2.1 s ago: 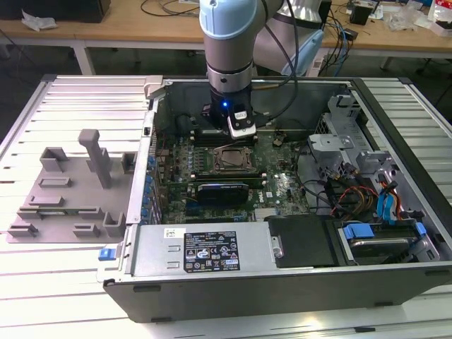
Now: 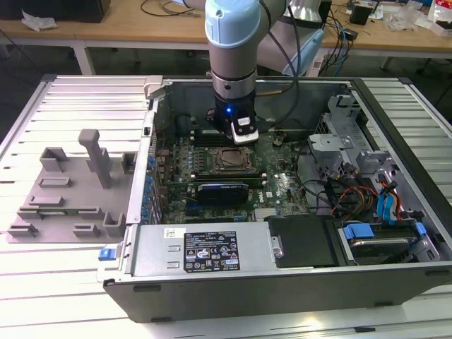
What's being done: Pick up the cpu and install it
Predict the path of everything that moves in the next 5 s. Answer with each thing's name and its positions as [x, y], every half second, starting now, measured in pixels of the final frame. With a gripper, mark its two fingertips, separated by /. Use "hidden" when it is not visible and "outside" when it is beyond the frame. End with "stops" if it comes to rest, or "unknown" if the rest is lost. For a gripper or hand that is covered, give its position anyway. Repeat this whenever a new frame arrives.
gripper: [237, 145]/[236, 145] [237, 145]/[237, 145] [237, 144]/[237, 144] [237, 145]/[237, 145] [237, 146]/[237, 146] [237, 147]/[237, 146] [236, 143]/[236, 143] [237, 148]/[236, 148] [237, 152]/[237, 152] [236, 156]/[236, 156] [236, 157]/[236, 157]

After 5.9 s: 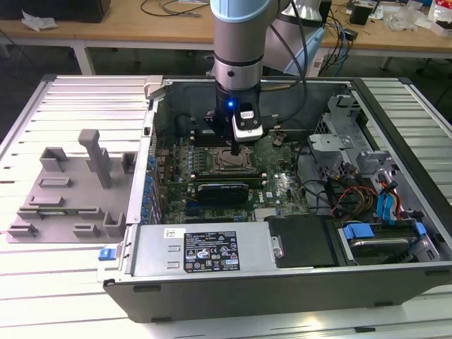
gripper: [237, 154]/[236, 154] [237, 154]/[236, 154] [237, 154]/[236, 154] [236, 154]/[236, 154] [236, 155]/[235, 155] [236, 156]/[235, 156] [236, 154]/[236, 154] [237, 158]/[236, 158] [238, 163]/[237, 163] stops

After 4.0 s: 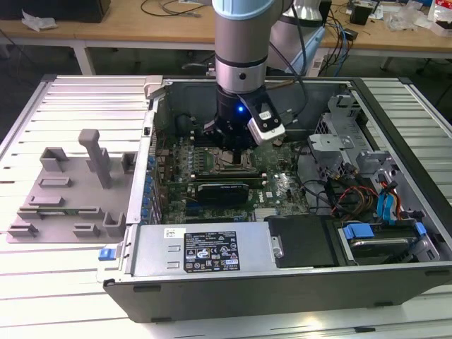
gripper: [238, 163]/[237, 163] [237, 165]/[237, 165] [236, 166]/[235, 166] [230, 170]/[230, 170] [230, 170]/[230, 170] [229, 171]/[229, 171] [229, 171]/[229, 171] [228, 172]/[228, 172] [227, 172]/[226, 172] [222, 172]/[222, 172] [219, 172]/[219, 172]

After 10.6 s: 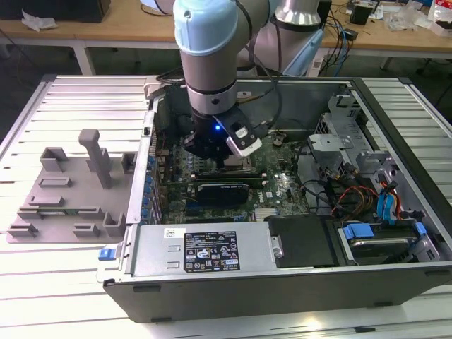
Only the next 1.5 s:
gripper: [221, 166]/[221, 166] [232, 160]/[232, 160] [233, 154]/[232, 154] [233, 153]/[232, 153]

